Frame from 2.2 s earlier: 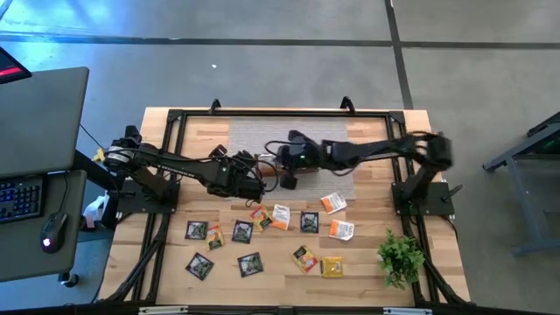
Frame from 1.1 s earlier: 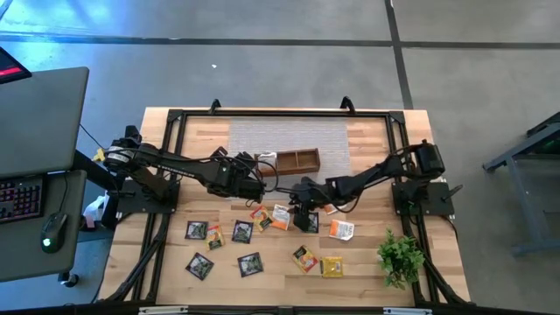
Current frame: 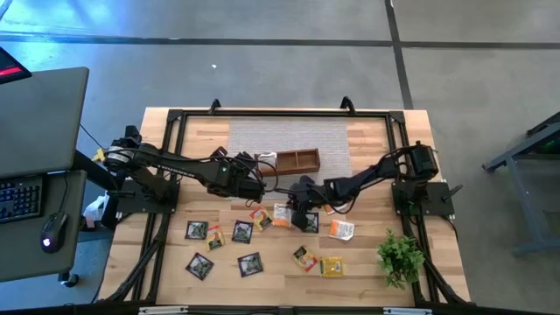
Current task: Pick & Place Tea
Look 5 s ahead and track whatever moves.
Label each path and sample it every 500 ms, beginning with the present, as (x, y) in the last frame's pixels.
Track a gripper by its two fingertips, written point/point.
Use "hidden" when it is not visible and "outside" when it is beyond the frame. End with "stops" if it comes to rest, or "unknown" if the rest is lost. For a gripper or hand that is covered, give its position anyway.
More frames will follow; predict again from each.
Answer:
white and orange tea packet: (283, 215) (283, 206) (282, 158) (276, 159) (271, 161) (268, 162) stops
robot's right gripper: (287, 209)/(288, 207) (284, 199)/(284, 199) (274, 156)/(274, 156) (271, 157)/(271, 157) (266, 152)/(266, 152) (269, 151)/(269, 151) (269, 154)/(270, 149) (305, 178)/(305, 169) (334, 185)/(339, 179) (339, 193)/(344, 188) (335, 195)/(339, 190)

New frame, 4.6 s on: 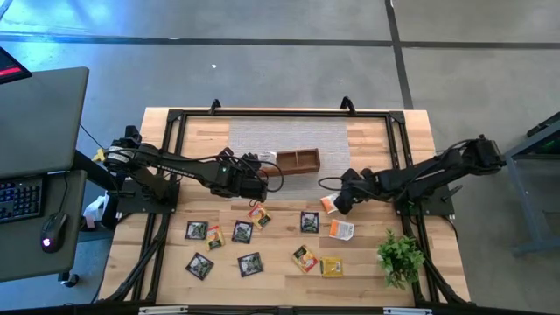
white and orange tea packet: (333, 203) (331, 204) (328, 205) (329, 205) (327, 206) (311, 193) (279, 175) (262, 165) stops
robot's left gripper: (250, 164)/(250, 164) (250, 164)/(250, 164) (250, 164)/(250, 164) (250, 164)/(250, 164) (251, 165)/(251, 165) (252, 164)/(252, 165) (252, 153)/(252, 153) (238, 149)/(238, 149) stops
robot's right gripper: (339, 194)/(343, 189) (333, 195)/(337, 190) (334, 198)/(338, 194) (334, 198)/(335, 196) (330, 197)/(330, 197) (316, 185)/(316, 185) (278, 158)/(278, 158) (261, 153)/(261, 153) (262, 154)/(262, 154) (261, 157)/(262, 152) (294, 162)/(295, 156)

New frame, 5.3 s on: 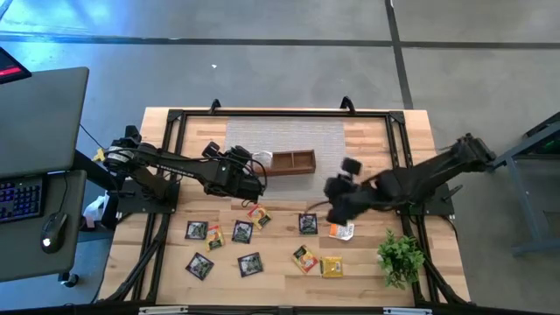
white and orange tea packet: (341, 230) (341, 230) (341, 229) (335, 223) (326, 210) (307, 189) (284, 160) (281, 161) (279, 162) (276, 162) (272, 162)
robot's left gripper: (237, 151)/(237, 151) (238, 151)/(238, 151) (238, 152)/(238, 152) (238, 152)/(238, 152) (238, 152)/(238, 152) (241, 153)/(241, 153) (248, 155)/(248, 155) stops
robot's right gripper: (325, 191)/(327, 185) (352, 227)/(358, 221) (349, 237)/(355, 234) (343, 223)/(347, 221) (338, 209)/(338, 209) (313, 180)/(313, 180) (291, 155)/(291, 155) (283, 153)/(285, 147) (280, 161)/(283, 154) (278, 153)/(278, 153) (279, 143)/(279, 142)

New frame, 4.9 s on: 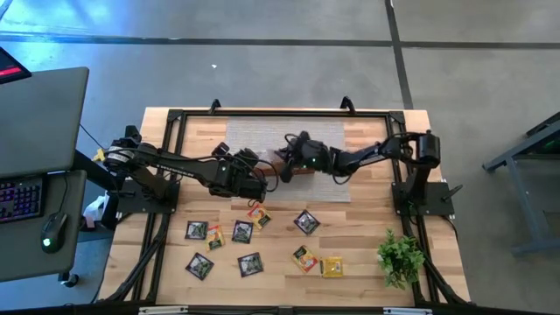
white and orange tea packet: (273, 162) (266, 163) (261, 164) stops
robot's left gripper: (247, 154)/(247, 154) (247, 153)/(247, 153) (244, 151)/(244, 151) (236, 149)/(236, 149) stops
robot's right gripper: (275, 150)/(275, 150) (266, 155)/(266, 155) (255, 155)/(255, 155) (257, 158)/(258, 157) (258, 157)/(261, 151) (259, 159)/(261, 152) (262, 157)/(263, 154) (258, 151)/(258, 151) (268, 153)/(268, 153) (263, 153)/(263, 153) (262, 159)/(263, 157)

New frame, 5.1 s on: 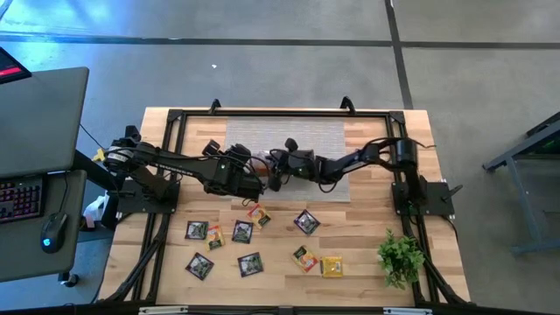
robot's left gripper: (238, 150)/(238, 150) (238, 161)/(238, 161) (225, 186)/(225, 186) (216, 205)/(220, 212) (227, 208)/(231, 217) (256, 223)/(260, 232) (275, 231)/(278, 239) (276, 231)/(279, 239) (276, 231)/(279, 239) (276, 231)/(279, 239) (277, 221)/(281, 230)
robot's right gripper: (261, 161)/(263, 158) (275, 171)/(277, 163) (317, 185)/(319, 177) (311, 202)/(312, 194) (310, 201)/(310, 193) (309, 201)/(309, 193) (305, 200)/(306, 192) stops

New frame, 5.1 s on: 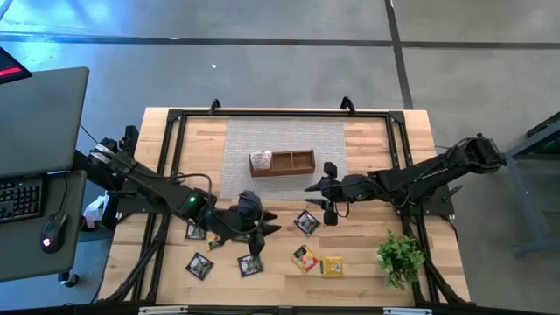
yellow and red tea packet: (304, 258) (304, 258) (304, 258) (304, 258) (304, 258) (304, 258) (303, 257) (302, 256) (297, 209) (291, 161) (284, 155)
robot's left gripper: (278, 216)/(281, 225) (280, 222)/(282, 232) (280, 226)/(281, 236) (285, 210)/(287, 218) (282, 203)/(284, 211) (264, 197)/(268, 205) (260, 204)/(265, 212) (258, 206)/(262, 214) (254, 206)/(259, 213) (254, 202)/(259, 210) (254, 201)/(260, 209)
robot's right gripper: (304, 199)/(304, 191) (304, 199)/(304, 191) (304, 199)/(304, 191) (304, 199)/(304, 191) (307, 213)/(305, 205) (307, 246)/(303, 238) (303, 252)/(300, 245) (303, 248)/(302, 245) (292, 227)/(292, 227) (291, 155)/(291, 155) (288, 147)/(289, 147)

